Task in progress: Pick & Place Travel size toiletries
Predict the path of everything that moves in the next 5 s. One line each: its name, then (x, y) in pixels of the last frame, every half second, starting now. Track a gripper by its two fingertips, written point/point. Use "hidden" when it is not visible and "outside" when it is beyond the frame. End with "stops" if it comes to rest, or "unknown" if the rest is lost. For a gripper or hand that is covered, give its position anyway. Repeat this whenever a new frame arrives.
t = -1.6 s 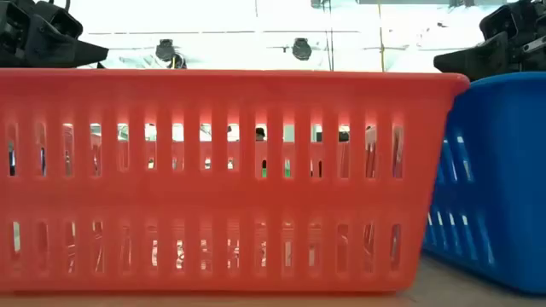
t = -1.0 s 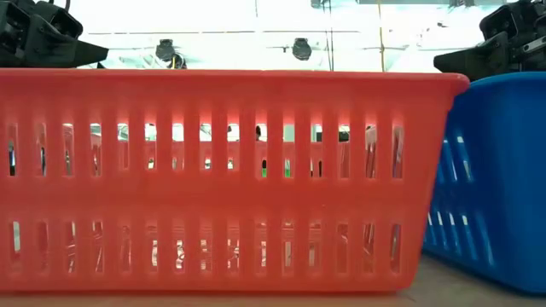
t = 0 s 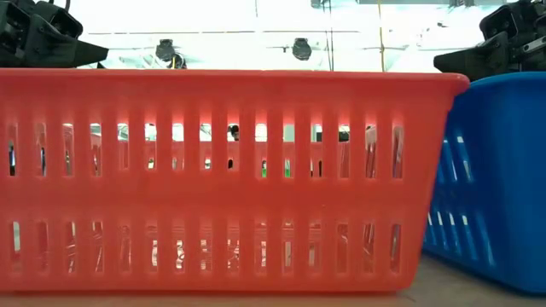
right gripper: (434, 61)/(440, 75) (434, 61)/(440, 75) (434, 61)/(440, 75) (434, 60)/(440, 75) (434, 59)/(440, 74) (438, 28)/(443, 70) (438, 28)/(443, 70) (434, 66)/(438, 63) (430, 87)/(433, 86) (430, 113)/(431, 113) (447, 156)/(441, 152)

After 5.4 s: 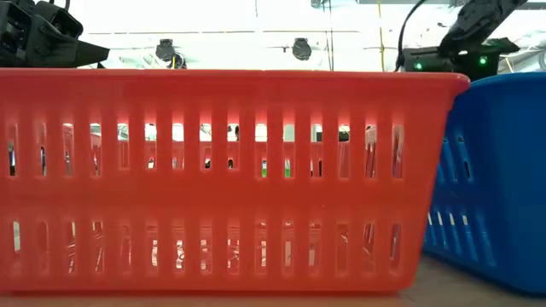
right gripper: (452, 181)/(444, 176) (454, 183)/(446, 178) (455, 184)/(448, 180) (456, 186)/(450, 182) (427, 170)/(424, 168) (398, 154)/(397, 153) (369, 138)/(370, 138) (344, 142)/(346, 142) (349, 164)/(350, 163) (347, 173)/(350, 171) (336, 160)/(343, 159)

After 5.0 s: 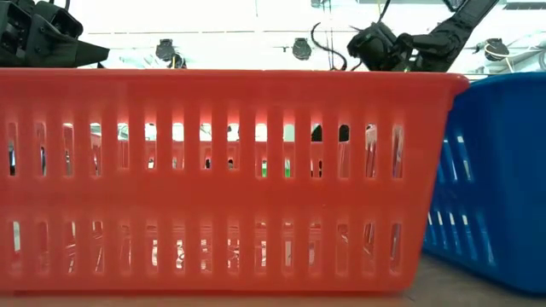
right gripper: (336, 160)/(343, 159) (369, 119)/(375, 125) (451, 144)/(434, 142) (476, 172)/(447, 167) (471, 181)/(451, 177) (463, 185)/(457, 183) (454, 177)/(449, 175) (430, 160)/(426, 158) (397, 143)/(394, 142) (338, 129)/(338, 129) (319, 135)/(321, 135)

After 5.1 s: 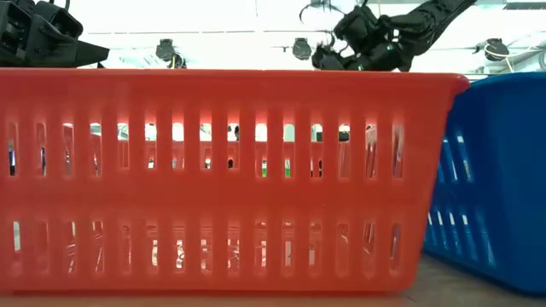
right gripper: (316, 136)/(317, 136) (329, 169)/(331, 168) (333, 175)/(336, 173) (325, 161)/(332, 159) (351, 160)/(354, 158) (400, 168)/(392, 164) (448, 176)/(431, 171) (453, 177)/(437, 173) (447, 176)/(436, 173) (442, 168)/(439, 166) (442, 148)/(439, 147)

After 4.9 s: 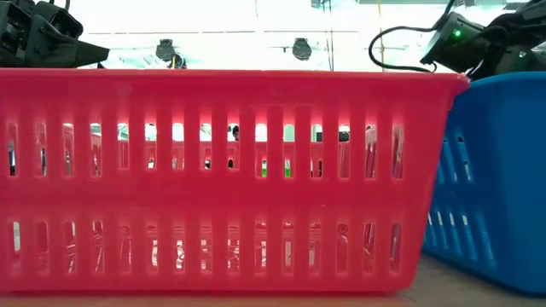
right gripper: (442, 150)/(439, 149) (434, 137)/(432, 136) (399, 115)/(399, 115) (357, 99)/(359, 99) (335, 136)/(337, 136) (345, 174)/(346, 173) (347, 181)/(349, 179) (340, 177)/(342, 177) (332, 182)/(334, 181) (324, 186)/(326, 185) (322, 178)/(324, 177)

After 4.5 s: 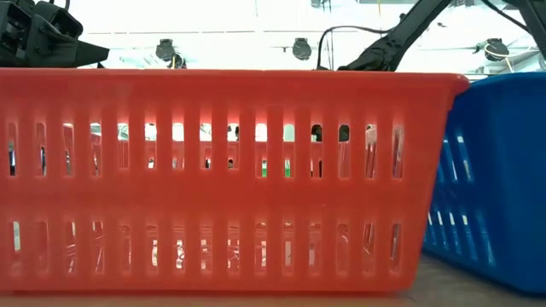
right gripper: (324, 186)/(326, 185) (322, 178)/(324, 177) (321, 171)/(322, 170) (369, 167)/(369, 166) (386, 194)/(386, 193) (387, 190)/(382, 187) (379, 162)/(375, 160) (387, 109)/(392, 115) (416, 90)/(422, 100) (435, 69)/(436, 88) (450, 37)/(443, 73)

